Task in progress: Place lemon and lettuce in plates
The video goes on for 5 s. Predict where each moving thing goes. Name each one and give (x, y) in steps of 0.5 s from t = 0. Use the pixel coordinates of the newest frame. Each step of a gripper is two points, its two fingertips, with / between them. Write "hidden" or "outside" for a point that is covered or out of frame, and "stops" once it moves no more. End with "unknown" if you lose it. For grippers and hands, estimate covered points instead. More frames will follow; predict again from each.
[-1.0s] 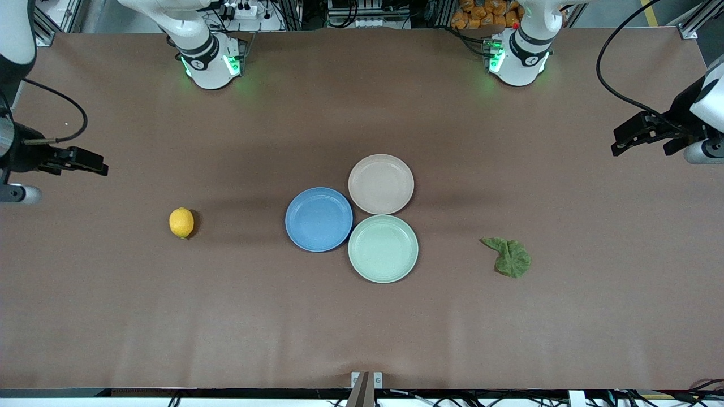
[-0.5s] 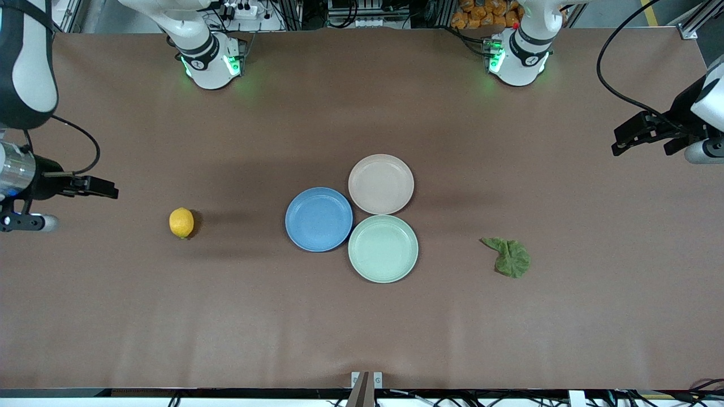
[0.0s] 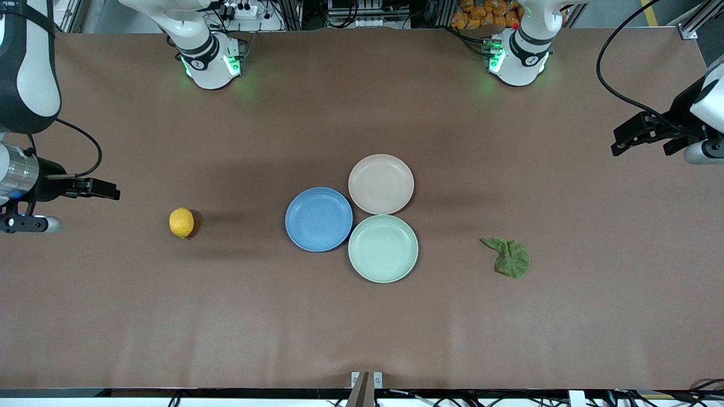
yellow lemon: (181, 223) (181, 223) (181, 223) (181, 223) (181, 223) (181, 223) (182, 224) (256, 219) (297, 216) (311, 215) (313, 211)
robot's left gripper: (614, 153)/(661, 152) (587, 179)/(629, 178) (543, 221)/(578, 220) (516, 238)/(546, 238) (505, 243)/(534, 244) (496, 247)/(522, 248) (507, 251)/(518, 252) (504, 251)/(505, 251) (460, 225)/(461, 225) (414, 199)/(415, 198) (376, 183)/(379, 181)
robot's right gripper: (79, 194)/(118, 195) (82, 194)/(121, 196) (122, 215)/(155, 217) (157, 221)/(187, 222) (166, 221)/(194, 222) (171, 221)/(189, 222) (172, 222)/(190, 224) (247, 215)/(266, 220) (296, 208)/(313, 214) (300, 209)/(321, 217) (283, 220)/(309, 231)

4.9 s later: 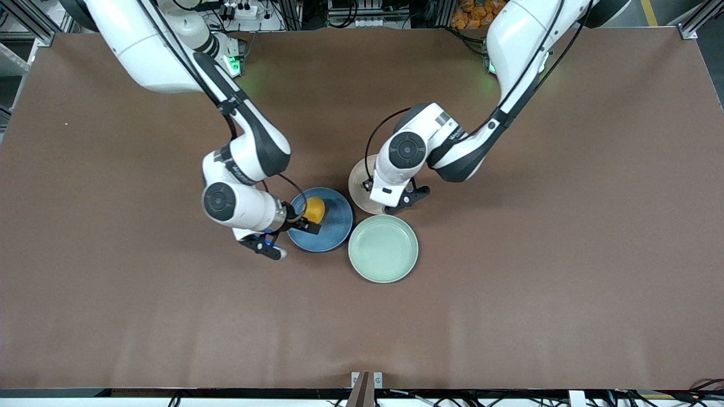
robot's left gripper: (380, 182)/(381, 181) (367, 197)/(386, 187) (397, 225)/(427, 209) (446, 227)/(481, 213) (495, 225)/(533, 213) (567, 202)/(608, 197) (593, 172)/(637, 170) (611, 169)/(657, 165) (621, 154)/(668, 150) stops
robot's right gripper: (290, 217)/(316, 227) (212, 226)/(240, 233) (94, 215)/(126, 215) (41, 194)/(83, 194) (59, 176)/(102, 180) (57, 175)/(101, 180) (59, 172)/(103, 177) (40, 170)/(87, 175) (29, 170)/(79, 175) (29, 163)/(79, 168) (29, 161)/(79, 166)

